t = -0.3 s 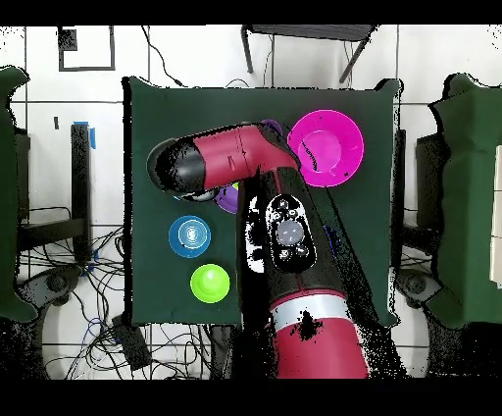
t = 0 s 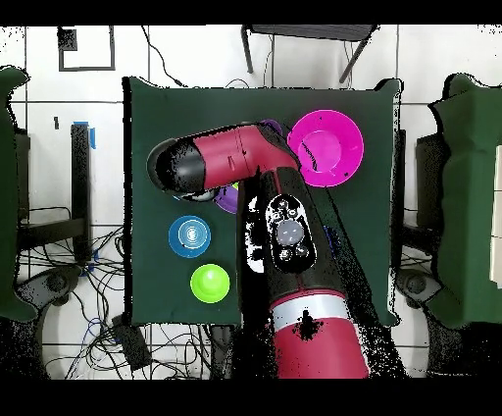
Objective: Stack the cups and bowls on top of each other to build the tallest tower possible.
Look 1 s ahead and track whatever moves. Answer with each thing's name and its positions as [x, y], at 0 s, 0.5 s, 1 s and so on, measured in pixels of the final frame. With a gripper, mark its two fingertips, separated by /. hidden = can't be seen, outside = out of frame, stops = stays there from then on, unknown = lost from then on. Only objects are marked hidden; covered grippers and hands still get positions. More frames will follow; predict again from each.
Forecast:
gripper: [206, 167]/[223, 168] [179, 158]/[195, 161] [158, 166]/[173, 170]

